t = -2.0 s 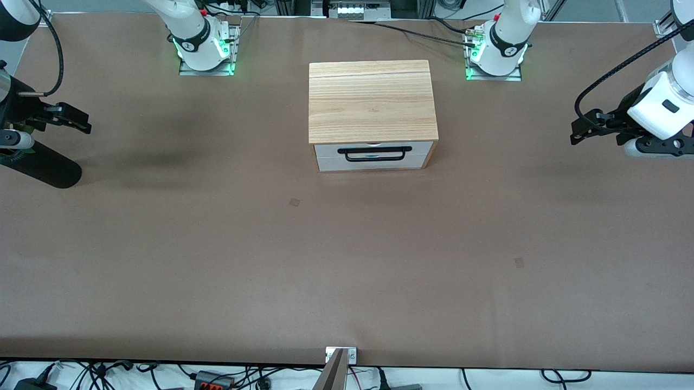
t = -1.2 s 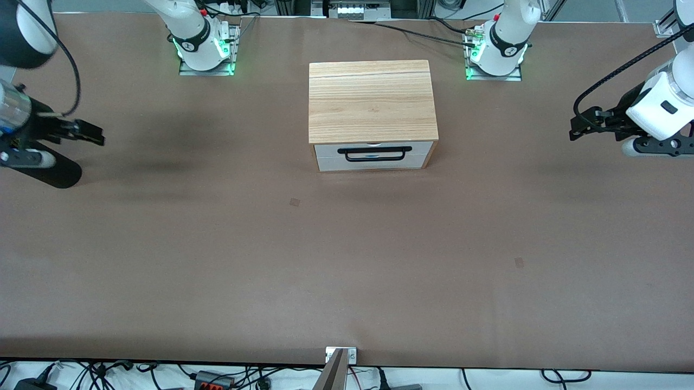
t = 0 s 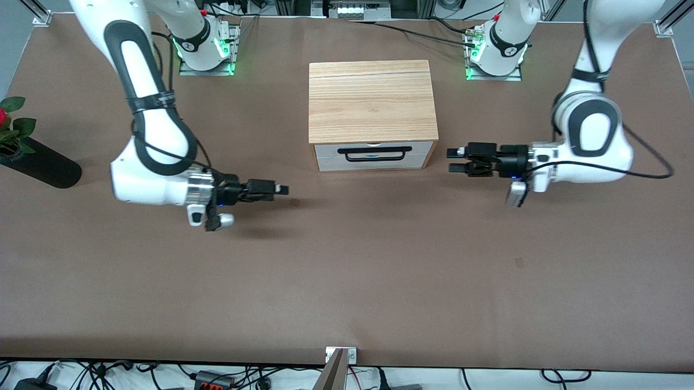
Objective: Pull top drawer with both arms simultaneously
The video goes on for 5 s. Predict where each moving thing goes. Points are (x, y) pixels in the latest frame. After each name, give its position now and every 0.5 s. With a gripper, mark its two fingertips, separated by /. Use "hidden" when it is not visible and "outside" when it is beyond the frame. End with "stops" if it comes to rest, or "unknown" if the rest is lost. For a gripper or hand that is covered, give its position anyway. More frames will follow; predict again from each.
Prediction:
wooden drawer cabinet: (373, 115) (373, 115) (373, 115) (373, 115) (373, 115) (373, 115) (373, 115) (373, 115) (372, 116) (373, 129) (375, 132)
white-fronted drawer with black handle: (373, 117) (373, 117) (373, 117) (373, 117) (373, 117) (373, 117) (373, 117) (373, 120) (373, 132) (374, 148) (376, 152)
robot's left gripper: (445, 154)/(447, 168) (411, 157)/(408, 171) (399, 156)/(397, 165) (395, 152)/(393, 158) (395, 154)/(394, 157) (395, 154)/(394, 157) (395, 154)/(394, 157) (395, 157)/(395, 159) (395, 173)/(395, 176) (396, 190)/(395, 192) (398, 194)/(397, 196)
robot's right gripper: (275, 196)/(289, 190) (326, 175)/(338, 162) (336, 166)/(346, 153) (345, 156)/(347, 147) (349, 165)/(351, 157) (354, 161)/(355, 156) (356, 158)/(357, 155) (357, 161)/(358, 158) (357, 177)/(358, 175) (357, 194)/(358, 192) (358, 196)/(360, 194)

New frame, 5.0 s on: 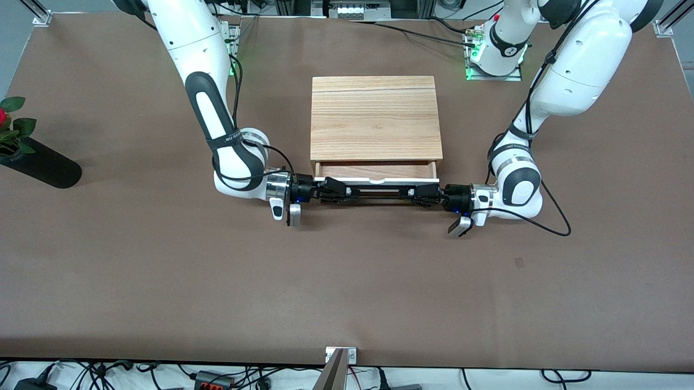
white-fronted drawer with black handle: (376, 152) (377, 154) (378, 157) (378, 160) (379, 164) (379, 169) (380, 175) stops
robot's left gripper: (398, 194)/(397, 196) (399, 195)/(398, 197) (399, 198)/(398, 200) (401, 203)/(401, 205) (401, 205)/(401, 207) (402, 212)/(401, 214) (404, 216)/(402, 220) (417, 221)/(414, 231) (441, 227)/(446, 239) (467, 222)/(486, 233) (513, 207)/(545, 216)
robot's right gripper: (358, 196)/(360, 194) (360, 198)/(361, 195) (359, 200)/(361, 197) (351, 216)/(356, 209) (337, 224)/(345, 215) (335, 227)/(342, 219) (321, 238)/(329, 232) (310, 243)/(322, 241) (310, 242)/(322, 242) (308, 243)/(319, 244) (297, 244)/(310, 247)

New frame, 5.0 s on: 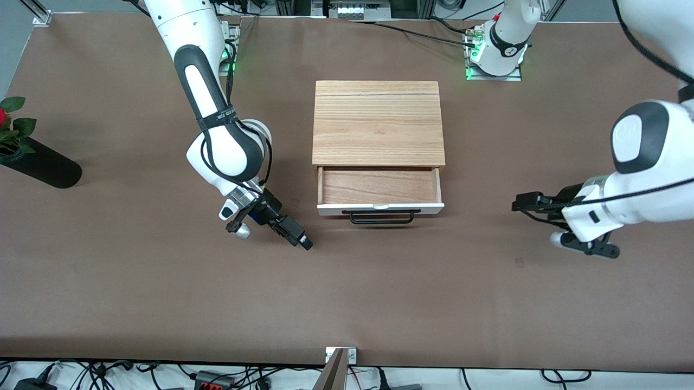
robot's left gripper: (513, 207)/(546, 216) (547, 189)/(586, 194) (557, 181)/(599, 187) (563, 172)/(606, 177) (562, 172)/(605, 176) (562, 172)/(605, 176) (563, 171)/(605, 176) (567, 168)/(611, 172) (577, 140)/(621, 142) (598, 127)/(641, 127) (587, 133)/(633, 135)
robot's right gripper: (297, 244)/(310, 247) (286, 246)/(298, 251) (268, 240)/(282, 244) (267, 237)/(283, 240) (260, 239)/(273, 245) (250, 238)/(264, 245) (227, 217)/(248, 223) (182, 202)/(208, 206) (127, 191)/(155, 195) (90, 187)/(120, 192) (81, 174)/(115, 174)

